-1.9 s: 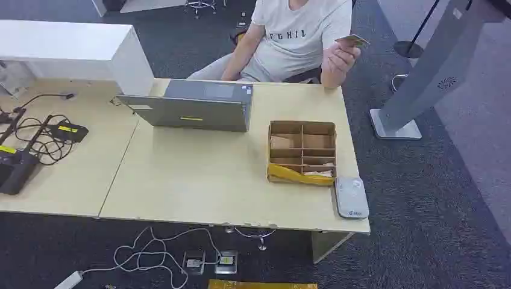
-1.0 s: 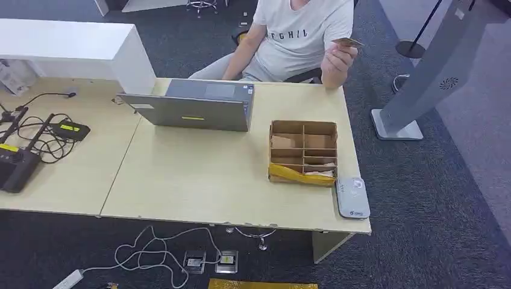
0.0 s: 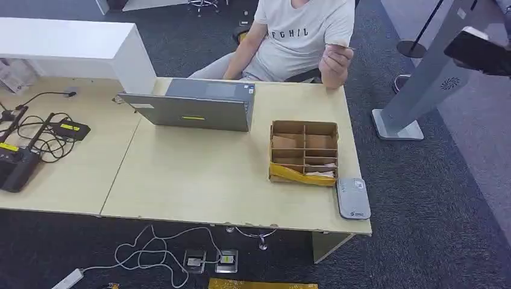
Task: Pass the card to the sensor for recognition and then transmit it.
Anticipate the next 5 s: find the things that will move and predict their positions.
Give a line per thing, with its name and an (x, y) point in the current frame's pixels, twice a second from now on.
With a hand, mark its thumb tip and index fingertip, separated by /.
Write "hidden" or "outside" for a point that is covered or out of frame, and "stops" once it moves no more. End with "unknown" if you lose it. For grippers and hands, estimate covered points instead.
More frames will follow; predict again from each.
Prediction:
yellow printed card: (341, 45) (377, 72) (403, 91) (409, 100) (409, 115) (403, 134) (387, 160) (375, 174) (364, 179) (356, 183) (354, 186)
robot hand: outside outside (415, 90)/(414, 61) (412, 102)/(413, 88) (410, 118)/(408, 107) (402, 139)/(398, 130) (385, 166)/(382, 157) (374, 179)/(370, 171) (361, 184)/(357, 176) (354, 187)/(349, 180) (353, 190)/(349, 184)
human hand on the right: (334, 46)/(351, 51) (375, 69)/(380, 77) (403, 84)/(400, 93) (382, 83)/(378, 92) (320, 73)/(318, 82) (269, 65)/(269, 75) (267, 67)/(267, 76) stops
human hand on the left: (232, 85)/(224, 91) (232, 85)/(224, 91) (232, 85)/(224, 91) (232, 85)/(224, 91) (232, 85)/(224, 91) (232, 85)/(224, 91) (232, 85)/(224, 91) (237, 82)/(230, 90) (241, 80)/(235, 89) stops

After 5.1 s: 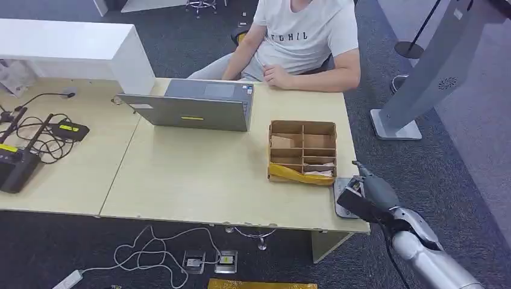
yellow printed card: (354, 186) (364, 156) (373, 100) (364, 75) (354, 82) (330, 84) (284, 78) (275, 80) (275, 85) (275, 89) (276, 93)
robot hand: (353, 191)/(349, 184) (362, 160)/(357, 154) (371, 104)/(367, 97) (365, 79)/(361, 70) (356, 87)/(352, 79) (351, 93)/(348, 80) (351, 96)/(351, 69) (366, 105)/(366, 76) (384, 116)/(385, 87) (382, 136)/(382, 106) (365, 157)/(366, 127)
human hand on the right: (266, 68)/(265, 77) (266, 68)/(265, 77) (278, 65)/(277, 75) (306, 63)/(305, 71) (325, 77)/(328, 85) (323, 81)/(325, 88) (289, 68)/(286, 76) (280, 70)/(277, 77) (277, 75)/(276, 82) (276, 83)/(274, 91) (278, 90)/(277, 97)

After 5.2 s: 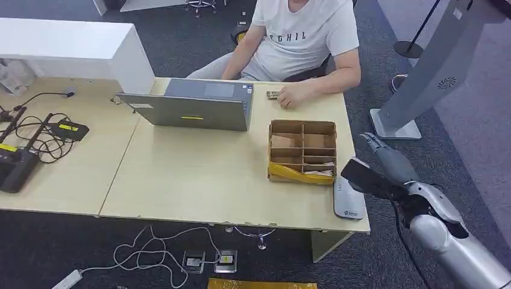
robot hand: (359, 164)/(360, 135) (348, 166)/(350, 133) (337, 169)/(340, 132) (330, 168)/(331, 130) (324, 166)/(323, 128) (325, 166)/(324, 128) (325, 166)/(325, 129) (324, 167)/(325, 133) (321, 168)/(325, 139) (320, 169)/(325, 141) (322, 166)/(327, 144)

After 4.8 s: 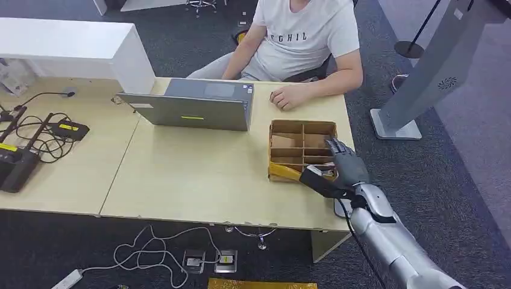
robot hand: (321, 168)/(326, 141) (323, 163)/(329, 150) (322, 163)/(328, 150) (322, 163)/(325, 133) (333, 150)/(336, 115) (348, 134)/(351, 96) (359, 122)/(362, 85) (366, 119)/(366, 84) (366, 123)/(364, 89) (359, 138)/(356, 105) (339, 156)/(335, 119)

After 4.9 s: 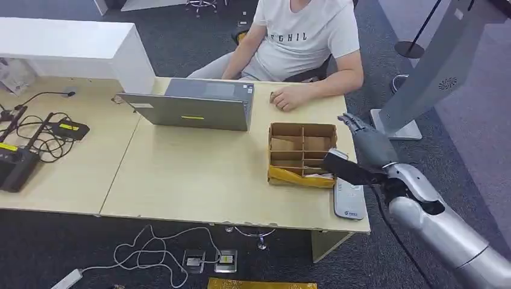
pinkish brown card: (323, 168) (323, 168) (323, 168) (323, 168) (323, 168) (323, 168) (323, 168) (323, 168) (323, 168) (321, 164) (326, 149)
robot hand: (342, 154)/(338, 117) (329, 163)/(324, 127) (324, 168)/(319, 133) (326, 169)/(324, 133) (325, 170)/(323, 135) (324, 170)/(323, 135) (324, 169)/(322, 132) (325, 169)/(322, 133) (324, 170)/(321, 144) (323, 168)/(323, 153) (329, 152)/(328, 141)

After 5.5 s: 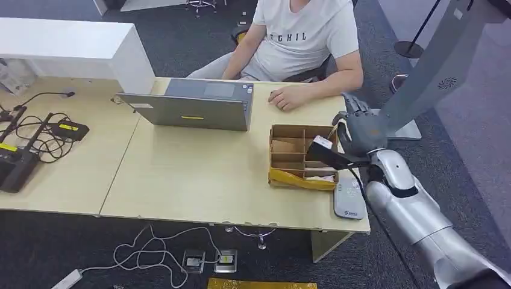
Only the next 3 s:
pinkish brown card: (333, 132) (340, 117) (344, 107) (345, 102) (344, 97) (306, 101) (283, 103)
robot hand: (338, 132)/(333, 123) (345, 116)/(340, 108) (351, 106)/(346, 98) (354, 109)/(353, 94) (355, 117)/(359, 92) (368, 115)/(377, 84) (375, 114)/(388, 79)
human hand on the right: (272, 93)/(268, 101) (308, 87)/(313, 100) (328, 90)/(335, 104) (333, 93)/(337, 104) (335, 93)/(336, 99) (303, 95)/(301, 100) (283, 97)/(280, 101)
human hand on the left: (244, 80)/(237, 88) (240, 82)/(233, 89) (235, 83)/(227, 90) (231, 84)/(223, 90) (228, 84)/(220, 89) (214, 79)/(206, 83) (205, 77)/(197, 79)

